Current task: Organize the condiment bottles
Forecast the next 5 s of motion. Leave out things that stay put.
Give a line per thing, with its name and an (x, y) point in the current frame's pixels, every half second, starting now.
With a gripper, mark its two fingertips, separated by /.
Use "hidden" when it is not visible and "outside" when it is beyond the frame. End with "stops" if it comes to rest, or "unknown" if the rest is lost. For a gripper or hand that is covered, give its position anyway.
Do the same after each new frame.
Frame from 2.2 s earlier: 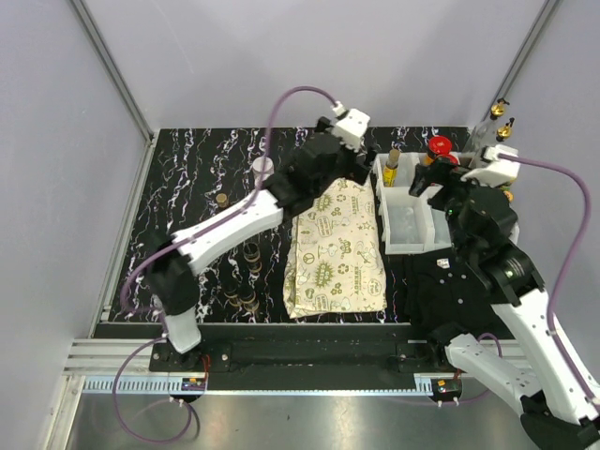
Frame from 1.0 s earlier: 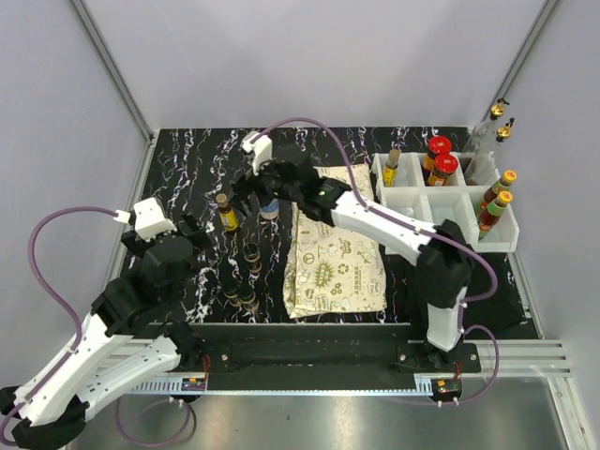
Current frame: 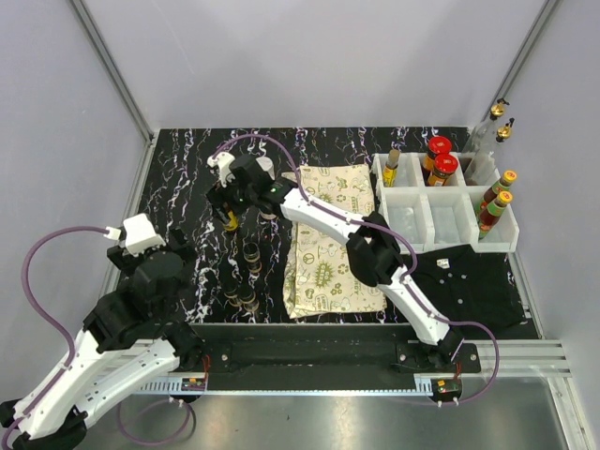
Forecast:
small yellow-label bottle: (226, 213) (226, 213) (226, 214) (234, 199) (296, 187) (358, 175) (415, 165) (406, 171) stops
robot's left gripper: (141, 247)/(179, 232) (141, 246)/(180, 232) (142, 246)/(180, 232) (154, 241)/(192, 231) (174, 237)/(212, 234) (177, 236)/(215, 234) (180, 235)/(218, 234) stops
robot's right gripper: (214, 217)/(231, 201) (216, 209)/(225, 201) (216, 209)/(222, 202) (215, 181)/(222, 174) (295, 132)/(306, 127) (405, 139)/(416, 140) (418, 149)/(428, 151) (409, 158)/(418, 159) (408, 164)/(417, 166) (403, 149)/(435, 155) (428, 130)/(466, 138)

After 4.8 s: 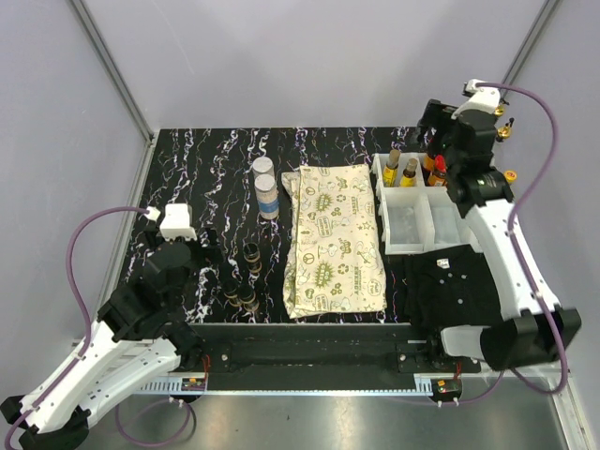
black-capped spice jar: (252, 257) (252, 257) (252, 257) hidden hidden hidden (252, 257) (257, 249) (260, 243) hidden hidden
robot's right gripper: (420, 123)/(456, 131) (415, 147)/(452, 149) (325, 203)/(352, 191) (266, 261)/(286, 240) (246, 267)/(266, 243) (243, 265)/(264, 242) (244, 261)/(262, 243) (246, 252)/(257, 244) (259, 225)/(272, 217) (347, 190)/(362, 188) (394, 191)/(409, 193)

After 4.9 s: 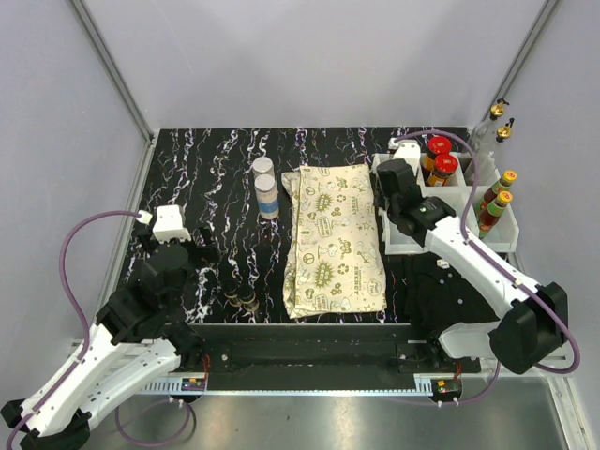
black-capped spice jar: (232, 292) (232, 292) (232, 292) (232, 292) (232, 292) (232, 292) (232, 292) (232, 292) (232, 292) (232, 292) (235, 265)
robot's left gripper: (174, 236)/(212, 232) (174, 236)/(212, 232) (174, 236)/(212, 232) (174, 236)/(212, 232) (177, 236)/(215, 233) (194, 243)/(230, 243) (218, 271)/(246, 268) (216, 290)/(241, 279) (215, 292)/(238, 279) (221, 288)/(234, 280) (218, 276)/(230, 270)
robot's right gripper: (383, 191)/(399, 192) (403, 201)/(417, 205) (407, 205)/(420, 210) (401, 196)/(419, 204) (396, 180)/(424, 194) (393, 174)/(423, 187) (390, 178)/(419, 190) (388, 184)/(418, 195) stops

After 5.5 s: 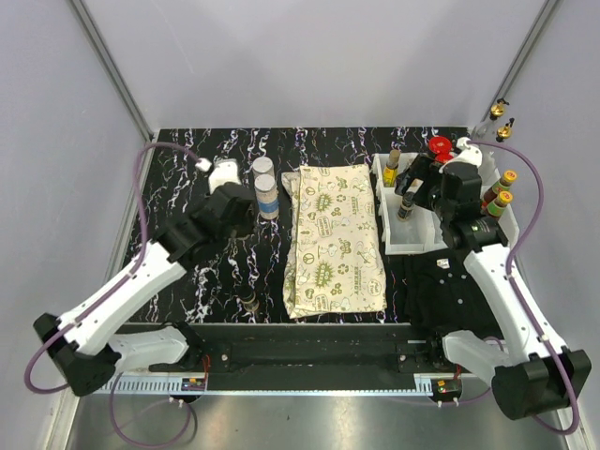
black-capped spice jar: (241, 226) hidden hidden hidden hidden hidden (395, 207) stops
robot's left gripper: (236, 218)/(250, 217) (327, 206)/(340, 211) (391, 193)/(402, 200) (399, 196)/(410, 203) (394, 203)/(405, 210) (391, 200)/(403, 206) (382, 193)/(404, 203) (367, 189)/(395, 203) (303, 191)/(335, 198) (222, 208)/(258, 202) (172, 231)/(203, 210)
robot's right gripper: (398, 177)/(429, 189) (428, 164)/(461, 175) (447, 165)/(481, 175) (446, 168)/(479, 179) (444, 170)/(477, 180) (442, 171)/(476, 182) (442, 171)/(475, 182) (441, 170)/(474, 181) (405, 171)/(436, 178) (305, 230)/(330, 214) (257, 303)/(272, 274)

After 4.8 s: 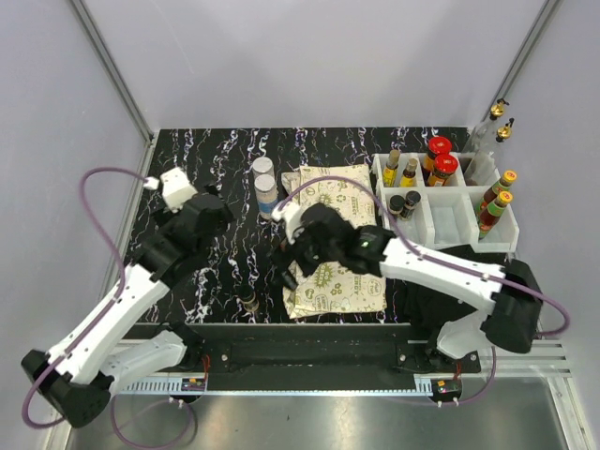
black-capped spice jar: (247, 297) (247, 297) (250, 295) (252, 292) (255, 289) hidden hidden hidden hidden hidden (411, 226)
robot's left gripper: (186, 220)/(220, 204) (166, 234)/(198, 214) (156, 237)/(190, 218) (156, 240)/(191, 222) stops
robot's right gripper: (274, 280)/(293, 255) (238, 305)/(252, 276) (235, 303)/(250, 275) (240, 297)/(248, 283) (244, 290)/(252, 278) (264, 247)/(275, 236) (349, 203)/(365, 202) (401, 204)/(416, 208) (414, 212)/(428, 218) (413, 212)/(425, 218) (409, 213)/(423, 219)

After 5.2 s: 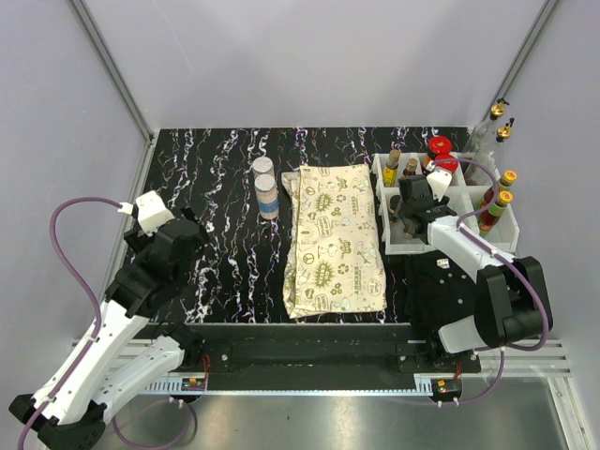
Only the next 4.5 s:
robot's left gripper: (158, 240)/(193, 223) (159, 240)/(193, 223) (159, 240)/(194, 223) (163, 241)/(198, 225) (170, 241)/(205, 226) stops
robot's right gripper: (406, 210)/(427, 219) (401, 200)/(426, 210) (343, 194)/(375, 193) (283, 194)/(311, 181) (253, 195)/(279, 181) (253, 195)/(278, 182) (258, 192)/(275, 183) (265, 195)/(283, 186) (303, 160)/(326, 153) (402, 158)/(427, 162)

